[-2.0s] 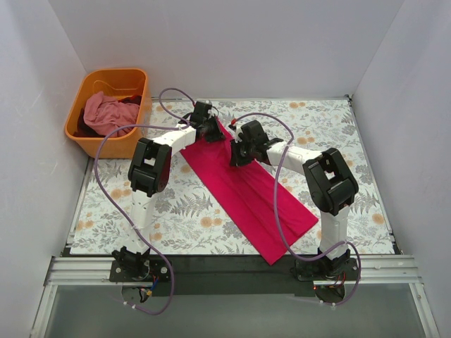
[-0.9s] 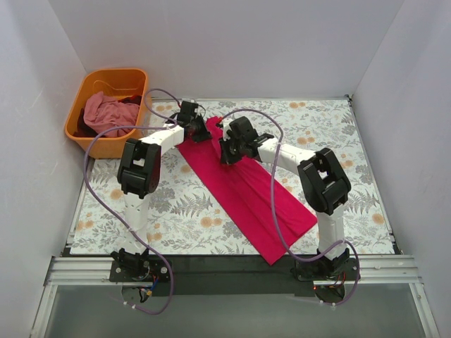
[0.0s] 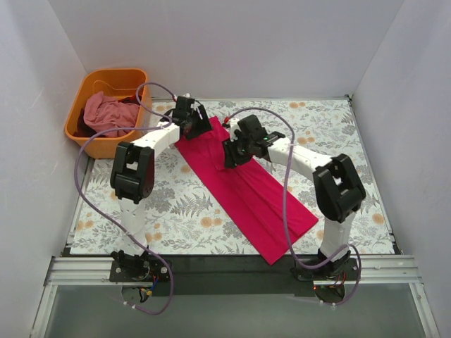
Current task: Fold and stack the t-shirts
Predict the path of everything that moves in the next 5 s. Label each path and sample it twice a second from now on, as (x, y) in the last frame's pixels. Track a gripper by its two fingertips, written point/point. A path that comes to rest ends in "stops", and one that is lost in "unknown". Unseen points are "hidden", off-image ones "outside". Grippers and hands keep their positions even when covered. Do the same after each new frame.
red t-shirt: (246, 191) (246, 191) (246, 191) (233, 190) (232, 190) (232, 190) (237, 183) (249, 166) stops
robot's left gripper: (199, 135)/(212, 128) (190, 138)/(198, 134) (189, 145)/(196, 141) (197, 133)/(208, 128) (196, 118)/(212, 110) (184, 149)/(201, 143) (179, 175)/(196, 168) (192, 191)/(208, 185) (203, 206)/(211, 203) (216, 216)/(223, 214) (218, 223)/(223, 221)
robot's right gripper: (225, 166)/(232, 163) (263, 191)/(270, 189) (266, 205)/(272, 204) (243, 224)/(249, 223) (236, 143)/(239, 143) (223, 146)/(226, 146) (237, 132)/(240, 134) (258, 127)/(262, 130) (240, 181)/(244, 181) (231, 180)/(234, 179) (245, 177)/(247, 177)

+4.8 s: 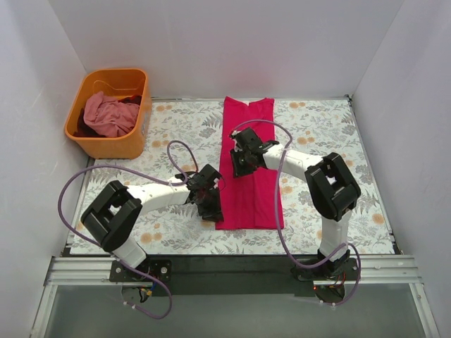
red t-shirt: (249, 165) (249, 168) (249, 168) (249, 168) (249, 168) (249, 168) (249, 169) (245, 182) (244, 169) (244, 161) (244, 159)
robot's left gripper: (218, 221)/(224, 219) (217, 226)/(223, 224) (214, 225)/(227, 221) (206, 226)/(222, 222) (207, 226)/(221, 223) (210, 230)/(221, 228) (216, 232)/(218, 232) (203, 251)/(206, 251) (214, 185)/(216, 184) (214, 166)/(215, 166) (213, 157)/(215, 156)
robot's right gripper: (235, 176)/(237, 176) (249, 179)/(251, 178) (265, 196)/(274, 195) (280, 223)/(288, 223) (279, 228)/(282, 228) (281, 228)/(281, 228) (281, 229)/(281, 229) (277, 249)/(277, 249) (279, 186)/(279, 186) (276, 171)/(276, 171) (274, 162)/(274, 162)

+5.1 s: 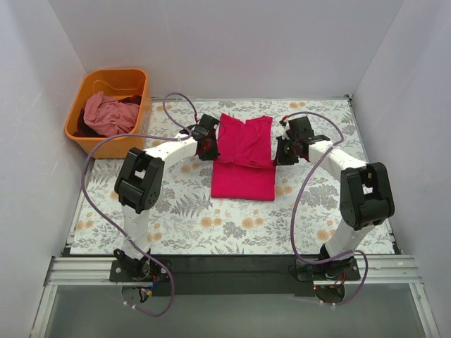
red t-shirt: (244, 158) (244, 158) (244, 158) (243, 159) (237, 171) stops
robot's left gripper: (213, 159)/(215, 158) (205, 157)/(221, 152) (224, 186)/(229, 185) (222, 193)/(227, 192) (216, 207)/(220, 205) (214, 208)/(219, 207) (214, 209)/(219, 207) (211, 212)/(218, 210) (210, 207)/(216, 204) (207, 216)/(210, 214) (202, 221)/(205, 219)
robot's right gripper: (274, 164)/(274, 164) (269, 158)/(273, 158) (254, 174)/(254, 174) (253, 166)/(254, 166) (250, 149)/(250, 149) (238, 182)/(239, 181) (237, 180)/(237, 180) (238, 156)/(239, 156) (228, 178)/(229, 178) (258, 208)/(259, 208) (266, 210)/(268, 211)

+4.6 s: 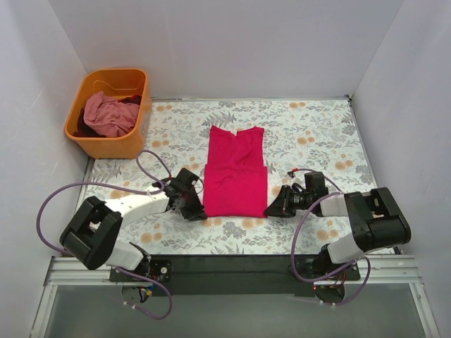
red t-shirt: (236, 173) (236, 173) (236, 173) (236, 173) (236, 173) (236, 173) (236, 173) (235, 175) (233, 177) (230, 187) (230, 191)
robot's left gripper: (204, 218)/(207, 217) (199, 219)/(205, 215) (195, 213)/(211, 207) (193, 215)/(208, 211) (193, 216)/(209, 211) (193, 216)/(209, 212) (198, 218)/(209, 215) (202, 218)/(206, 217) (202, 221)/(204, 221) (196, 253)/(198, 253) (198, 205)/(201, 204)
robot's right gripper: (263, 212)/(264, 212) (270, 201)/(273, 202) (268, 214)/(280, 214) (262, 215)/(271, 214) (262, 216)/(270, 215) (264, 216)/(264, 216) (264, 216)/(264, 216) (264, 216)/(264, 216) (263, 219)/(263, 219) (260, 249)/(260, 249) (262, 199)/(262, 199)

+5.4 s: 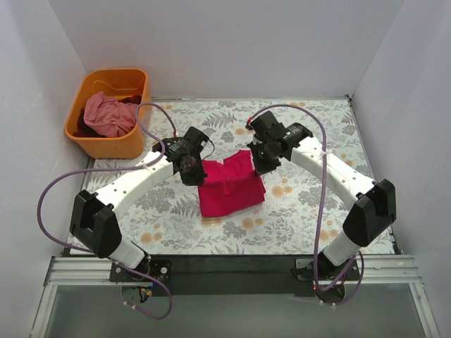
red t-shirt: (230, 185) (228, 175) (228, 174) (228, 173) (228, 173) (228, 173) (224, 167) stops
robot's left gripper: (200, 184)/(202, 184) (194, 164)/(196, 163) (194, 163)/(196, 162) (193, 161)/(195, 160) (186, 158)/(200, 152) (199, 161)/(203, 158) (197, 153)/(205, 146) (207, 165)/(210, 162) (197, 189)/(199, 187) (195, 183)/(198, 181) (192, 195)/(193, 193)
robot's right gripper: (257, 174)/(257, 174) (253, 149)/(253, 149) (252, 150)/(252, 150) (251, 147)/(251, 147) (249, 144)/(252, 143) (239, 143)/(241, 143) (244, 144)/(248, 147) (240, 167)/(243, 168) (246, 181)/(249, 183) (213, 165)/(216, 166) (214, 180)/(218, 182)

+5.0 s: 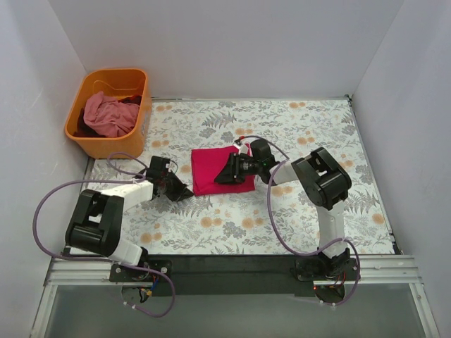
red t-shirt: (223, 170) (223, 170) (223, 170) (223, 170) (223, 168) (245, 156) (274, 142) (304, 128) (314, 126) (315, 125) (316, 120)
robot's left gripper: (192, 195)/(193, 193) (179, 192)/(191, 181) (163, 181)/(181, 172) (163, 182)/(180, 175) (164, 183)/(179, 176) (163, 183)/(179, 176) (163, 188)/(179, 182) (163, 185)/(178, 179) (163, 183)/(179, 177) (164, 184)/(179, 177) (166, 188)/(180, 182)
robot's right gripper: (215, 180)/(218, 182) (233, 171)/(239, 172) (250, 170)/(260, 170) (247, 175)/(255, 174) (248, 176)/(248, 176) (285, 145)/(285, 145) (334, 128)/(339, 128) (299, 124)/(311, 121) (288, 148)/(296, 143) (294, 146)/(295, 145) (302, 131)/(302, 131)

